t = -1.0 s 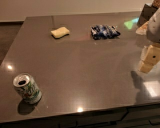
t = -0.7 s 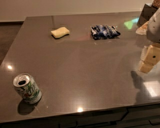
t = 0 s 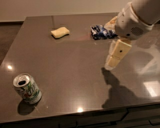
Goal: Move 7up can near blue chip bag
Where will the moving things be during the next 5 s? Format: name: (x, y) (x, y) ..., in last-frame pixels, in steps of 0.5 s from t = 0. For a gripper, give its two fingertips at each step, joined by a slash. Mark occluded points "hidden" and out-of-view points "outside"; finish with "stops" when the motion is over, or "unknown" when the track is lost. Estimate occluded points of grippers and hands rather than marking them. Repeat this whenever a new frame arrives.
7up can: (28, 89) (28, 89) (28, 89) (28, 89) (28, 89) (28, 89) (28, 89) (27, 90) (26, 90) (40, 77) (61, 62)
robot gripper with beige fingers: (108, 68)/(105, 27) (90, 73)/(85, 30) (72, 84)/(65, 40) (58, 92)/(52, 48) (45, 100)/(39, 55) (35, 107)/(33, 61) (29, 111)/(28, 65) (24, 100)/(24, 76) (22, 96)/(22, 78) (36, 81)/(36, 65) (57, 64)/(57, 52)

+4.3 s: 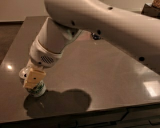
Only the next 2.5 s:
7up can: (32, 82) (54, 67) (75, 52) (92, 40) (100, 35) (101, 35)
robot gripper with beige fingers: (28, 87)/(28, 70) (50, 70)/(50, 56) (72, 53)/(72, 42) (89, 39)/(89, 31) (97, 34)/(97, 26) (98, 34)/(98, 26)

